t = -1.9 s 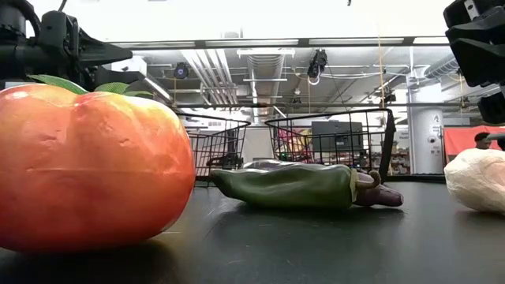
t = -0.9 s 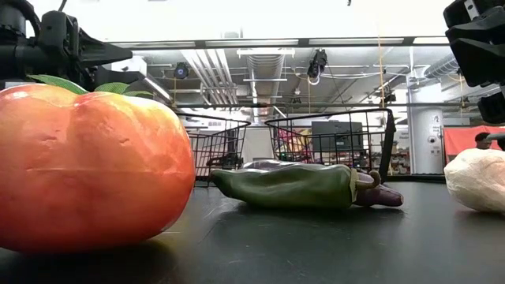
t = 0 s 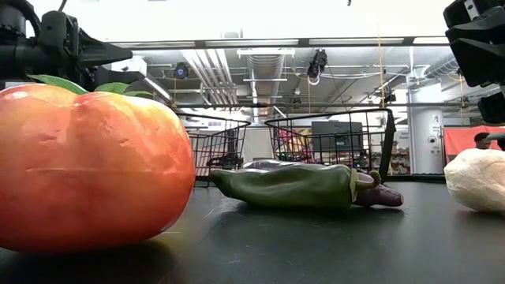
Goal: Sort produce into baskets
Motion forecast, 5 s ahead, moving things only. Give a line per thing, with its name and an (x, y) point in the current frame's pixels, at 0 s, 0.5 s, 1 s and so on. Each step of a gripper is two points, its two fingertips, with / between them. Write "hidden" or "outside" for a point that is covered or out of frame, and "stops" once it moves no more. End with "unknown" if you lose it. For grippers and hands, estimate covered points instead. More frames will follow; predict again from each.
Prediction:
left gripper: (133, 54)/(145, 76) (132, 47)/(143, 74) (131, 41)/(141, 73) (130, 35)/(140, 71) (130, 32)/(139, 69) (129, 30)/(138, 67) (126, 24)/(138, 63) (120, 11)/(137, 54) (140, 18)/(149, 57) (161, 24)/(162, 59) (162, 37)/(158, 65)
right gripper: (446, 33)/(451, 44) (445, 29)/(450, 41) (444, 26)/(448, 37) (440, 20)/(444, 30) (424, 8)/(430, 13) (402, 0)/(412, 0) (398, 0)/(410, 0) (366, 11)/(361, 22) (399, 31)/(414, 36) (433, 52)/(467, 49) (462, 62)/(492, 62)

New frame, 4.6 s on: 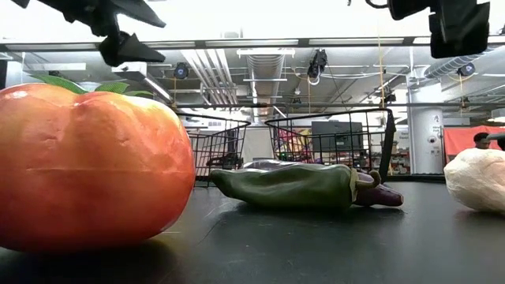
orange carrot: hidden hidden hidden hidden hidden hidden hidden hidden hidden (411, 49) (382, 83)
left gripper: (165, 25)/(165, 59) (161, 40)/(157, 67) (165, 32)/(162, 57) (174, 25)/(170, 53) (180, 25)/(174, 54) (180, 25)/(174, 54) (181, 29)/(174, 57) (183, 38)/(175, 65) (192, 28)/(185, 57) (205, 7)/(199, 38) (210, 4)/(206, 24)
right gripper: (440, 56)/(478, 52) (468, 64)/(495, 65) (479, 71)/(503, 81) (482, 97)/(503, 80) (503, 110)/(503, 101) (503, 161)/(503, 158) (503, 177)/(503, 175) (503, 182)/(503, 182) (453, 117)/(464, 120) (378, 39)/(403, 45) (356, 77)/(373, 80)

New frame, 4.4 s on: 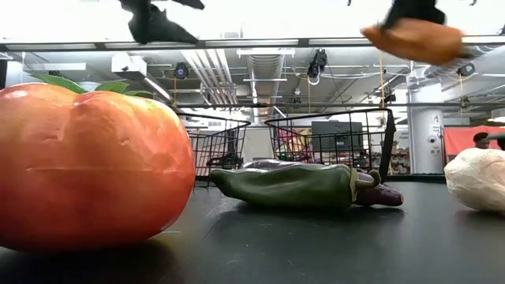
orange carrot: (417, 42) (388, 76) (359, 110) (343, 138) (346, 151) (346, 165) hidden hidden hidden hidden hidden
left gripper: (204, 7)/(198, 41) (209, 4)/(205, 27) (215, 2)/(212, 13) (217, 0)/(215, 5) (217, 0)/(214, 8) (216, 0)/(214, 10) (218, 0)/(215, 14) (220, 0)/(217, 21) (220, 0)/(221, 36) (154, 44)/(170, 56) (65, 41)/(114, 65)
right gripper: (383, 32)/(409, 38) (360, 69)/(379, 73) (338, 107)/(349, 108) (327, 140)/(332, 137) (330, 154)/(334, 150) (328, 157)/(333, 152) (324, 124)/(330, 121) (319, 69)/(325, 71) (331, 0)/(331, 3) (339, 0)/(336, 6) (335, 0)/(333, 8)

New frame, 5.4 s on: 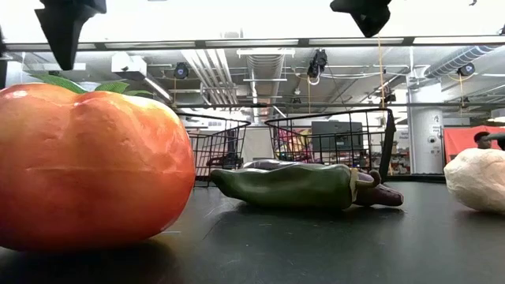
dark red apple: hidden hidden hidden hidden hidden hidden hidden hidden hidden (184, 88) (182, 115)
left gripper: (2, 60)/(67, 69) (28, 72)/(93, 73) (26, 98)/(90, 99) (24, 125)/(88, 124) (22, 151)/(85, 150) (20, 138)/(80, 138) (18, 125)/(74, 126) (51, 112)/(96, 113) (108, 100)/(136, 100) (164, 88)/(176, 88) (175, 113)/(178, 113)
right gripper: (333, 0)/(331, 6) (331, 0)/(328, 7) (331, 0)/(327, 9) (330, 0)/(326, 11) (330, 0)/(325, 13) (331, 0)/(326, 14) (332, 0)/(326, 15) stops

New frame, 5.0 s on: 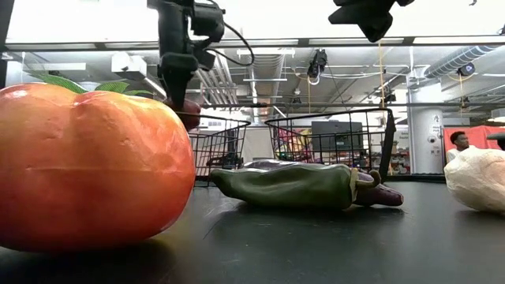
dark red apple: (182, 115) (182, 130) (182, 143) (184, 149) (183, 156) (181, 157) (180, 158) hidden hidden hidden hidden
left gripper: (175, 113)/(178, 113) (175, 127)/(178, 128) (175, 140)/(179, 142) (176, 146)/(181, 148) (175, 152)/(181, 155) (174, 153)/(181, 156) (172, 153)/(180, 157) (170, 155)/(177, 158) stops

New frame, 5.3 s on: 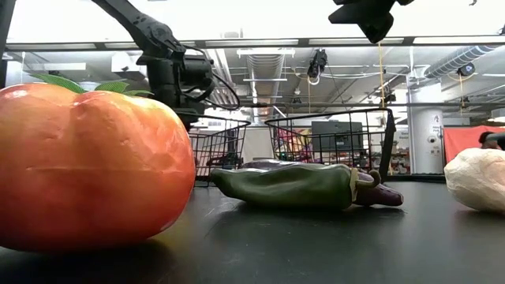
white garlic bulb: (481, 180) (481, 180) (481, 180) (481, 180) (481, 180) (481, 180) (481, 180) (481, 180) (484, 179) (477, 173) (469, 164)
left gripper: (169, 153)/(176, 159) (173, 134)/(182, 141) (184, 80)/(196, 76) (180, 23)/(189, 11) outside outside outside outside outside outside outside
right gripper: (334, 1)/(328, 18) (334, 1)/(328, 18) (341, 14)/(338, 21) (393, 71)/(398, 65) (452, 88)/(460, 84) (450, 109)/(474, 118) (448, 129)/(488, 152) (453, 166)/(491, 175) (457, 177)/(486, 181) (450, 172)/(479, 171) (440, 163)/(469, 159)

